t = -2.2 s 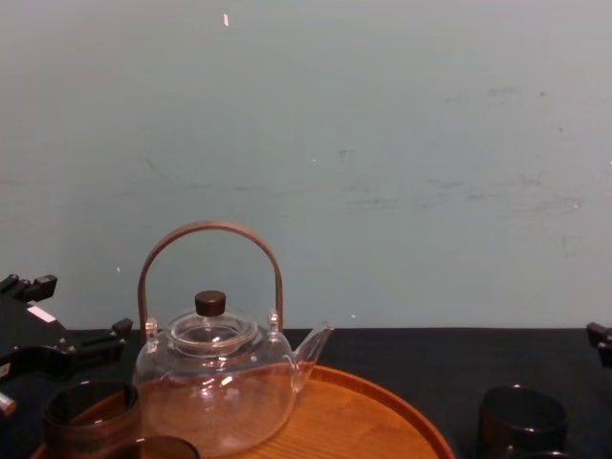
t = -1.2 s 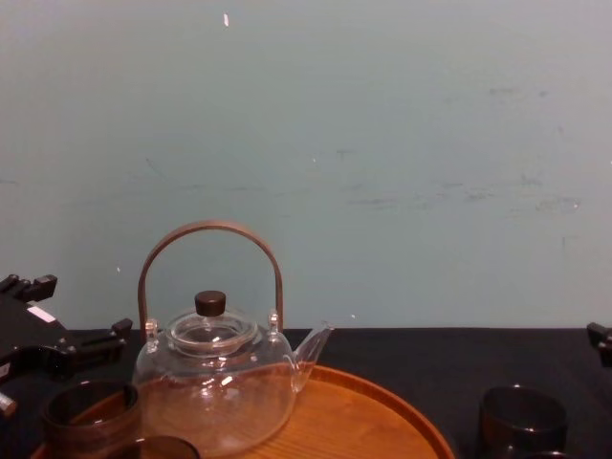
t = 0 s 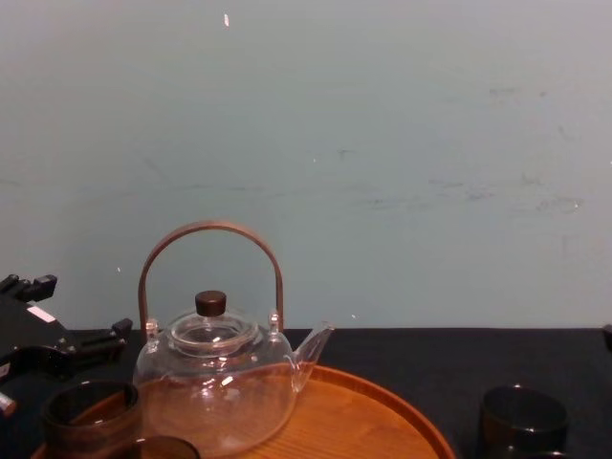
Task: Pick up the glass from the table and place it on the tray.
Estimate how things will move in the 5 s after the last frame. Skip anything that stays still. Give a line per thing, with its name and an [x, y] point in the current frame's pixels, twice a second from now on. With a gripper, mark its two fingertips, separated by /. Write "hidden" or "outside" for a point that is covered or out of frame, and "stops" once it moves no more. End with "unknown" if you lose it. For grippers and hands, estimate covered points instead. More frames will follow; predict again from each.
brown tinted glass: [539, 457] [539, 457] [539, 457] [539, 457] [539, 457] [539, 457] [541, 456] [544, 455] [542, 455] [539, 454] [488, 449]
right gripper: [605, 334]/[610, 292] outside outside outside outside outside outside outside outside outside [442, 457]/[512, 443]

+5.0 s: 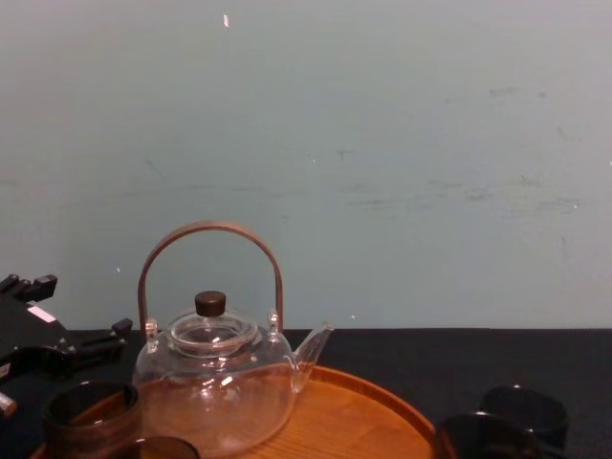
brown tinted glass: [488, 449] [415, 451] [341, 452] [336, 454] [332, 455] stops
right gripper: [442, 457]/[512, 443] [370, 457]/[437, 451] [298, 457]/[361, 457] outside outside [336, 457]/[398, 408] [450, 457]/[506, 408] [491, 454]/[550, 409] [515, 447]/[577, 410] [520, 445]/[583, 413] [496, 452]/[557, 418]

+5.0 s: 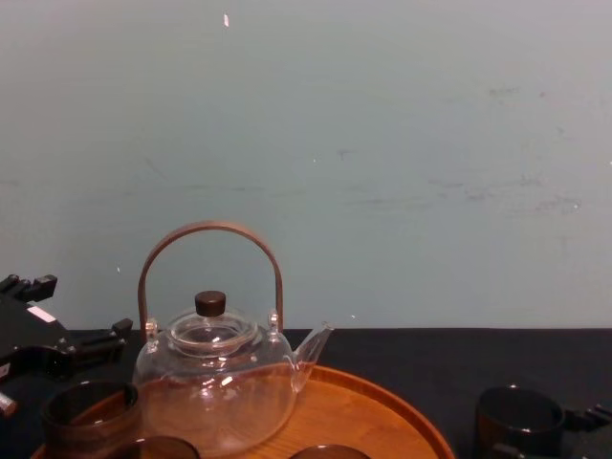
brown tinted glass: [519, 429] [519, 429] [519, 428] [517, 426] [504, 416] [469, 395] [433, 397] [396, 405] [380, 418] stops
right gripper: [496, 452]/[557, 418] [491, 448]/[549, 415] [474, 446]/[535, 409] [472, 445]/[533, 408] [459, 436]/[519, 399] [425, 416]/[482, 380] [390, 420]/[446, 381] [355, 430]/[411, 388] [340, 435]/[398, 389] [343, 421]/[403, 373] [391, 382]/[453, 338]

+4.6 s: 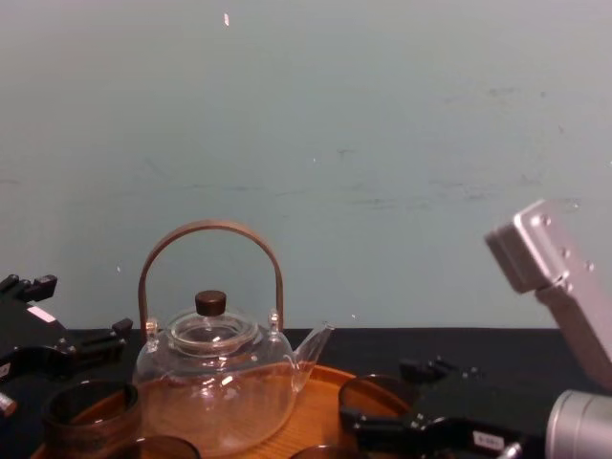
right gripper: [343, 417]/[404, 369] [403, 374]/[465, 330] [499, 356]/[563, 318] [556, 363]/[610, 324] [562, 367]/[610, 327] [562, 367]/[610, 327] [564, 359]/[610, 319] [562, 351]/[610, 312] [563, 349]/[610, 310] stops

